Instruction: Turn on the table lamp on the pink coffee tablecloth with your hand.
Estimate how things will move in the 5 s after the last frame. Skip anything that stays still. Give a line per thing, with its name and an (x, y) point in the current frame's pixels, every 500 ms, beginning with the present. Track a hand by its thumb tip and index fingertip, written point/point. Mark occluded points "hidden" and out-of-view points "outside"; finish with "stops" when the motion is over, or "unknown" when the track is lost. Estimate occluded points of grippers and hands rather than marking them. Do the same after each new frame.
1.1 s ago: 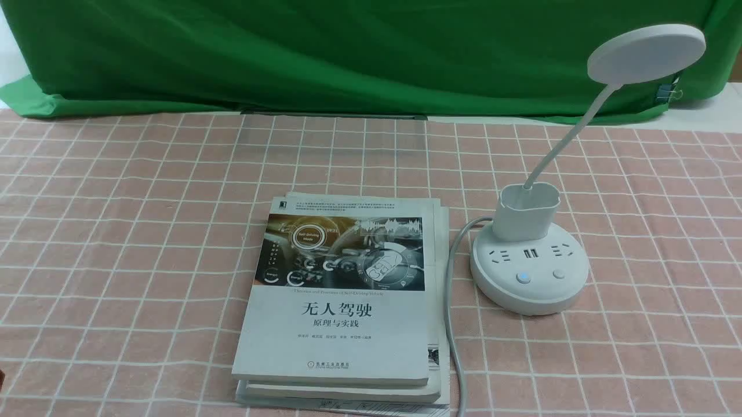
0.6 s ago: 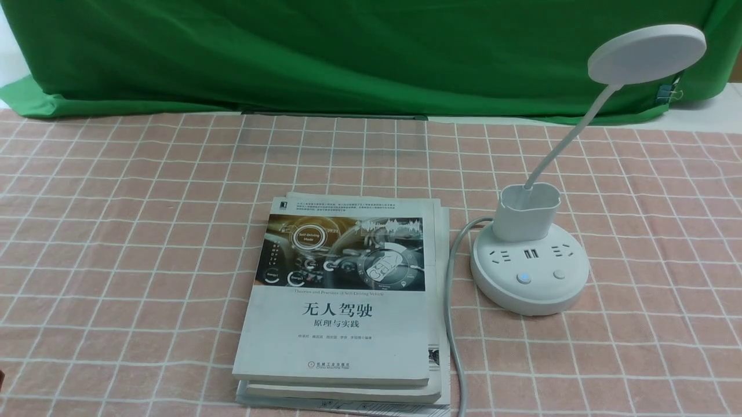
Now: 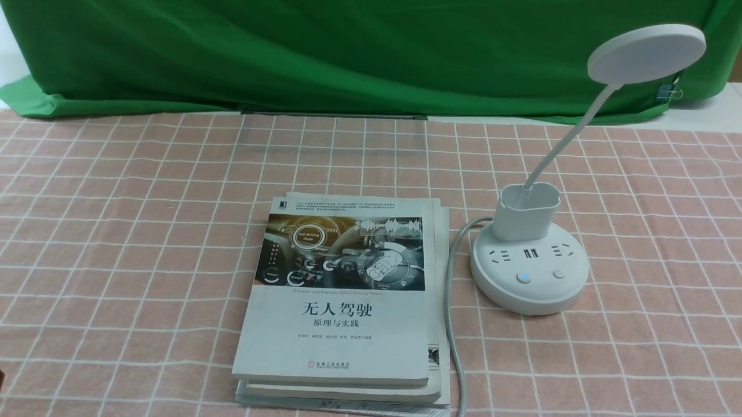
black robot hand: outside outside outside (584, 169)/(574, 265) (549, 164)/(543, 251) (537, 166)/(532, 247) (534, 165)/(527, 245) (534, 167)/(529, 246) (534, 170)/(531, 249) (534, 171)/(530, 248) (569, 148)/(564, 240)

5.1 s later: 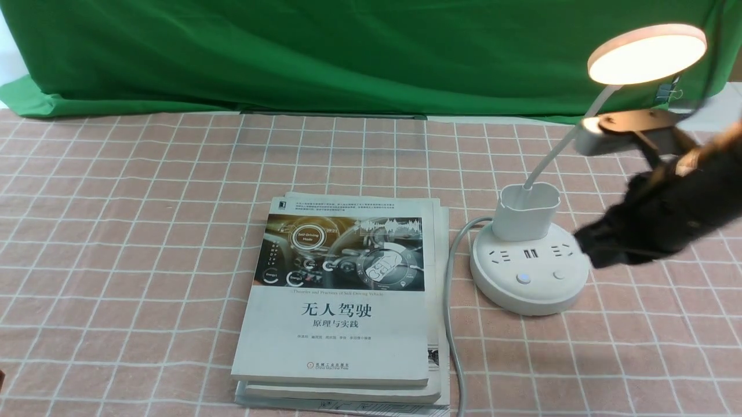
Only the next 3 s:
black robot hand: (581, 140)/(576, 237) (697, 174)/(679, 287) outside outside outside outside outside

